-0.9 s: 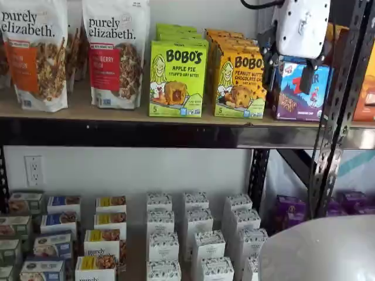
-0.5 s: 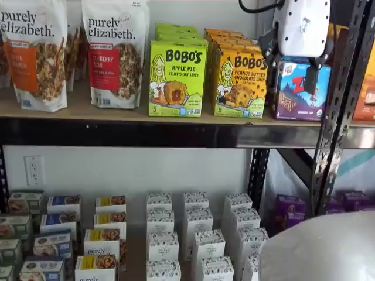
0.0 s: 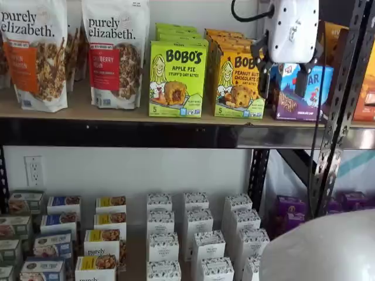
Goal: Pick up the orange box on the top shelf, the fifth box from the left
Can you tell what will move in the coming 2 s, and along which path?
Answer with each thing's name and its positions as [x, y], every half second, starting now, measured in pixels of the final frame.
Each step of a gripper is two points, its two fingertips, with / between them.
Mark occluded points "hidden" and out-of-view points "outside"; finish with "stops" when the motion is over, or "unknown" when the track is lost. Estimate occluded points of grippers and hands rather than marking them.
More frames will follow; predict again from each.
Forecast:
white gripper with black fingers: [262, 95]/[299, 95] [246, 84]/[279, 85] [232, 73]/[265, 75] [234, 69]/[266, 71] [236, 66]/[267, 68]

